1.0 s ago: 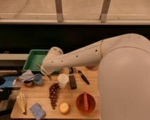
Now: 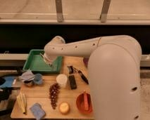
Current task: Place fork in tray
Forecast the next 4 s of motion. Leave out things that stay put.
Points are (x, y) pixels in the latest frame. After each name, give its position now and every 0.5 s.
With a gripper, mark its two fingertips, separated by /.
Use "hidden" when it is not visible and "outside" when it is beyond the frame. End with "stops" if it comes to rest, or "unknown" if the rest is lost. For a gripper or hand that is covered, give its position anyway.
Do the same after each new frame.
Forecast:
metal fork: (46, 60) (50, 62) (52, 61) (51, 59) (49, 58) (50, 59) (51, 62) (49, 68) (49, 68)
robot's right gripper: (49, 62)/(50, 61) (52, 63)/(53, 63) (55, 63)/(56, 62) (54, 61)/(55, 60) (52, 58)/(53, 58) (52, 61)/(54, 58) (50, 65)/(56, 56) (46, 64)/(52, 55) (45, 64)/(51, 54)

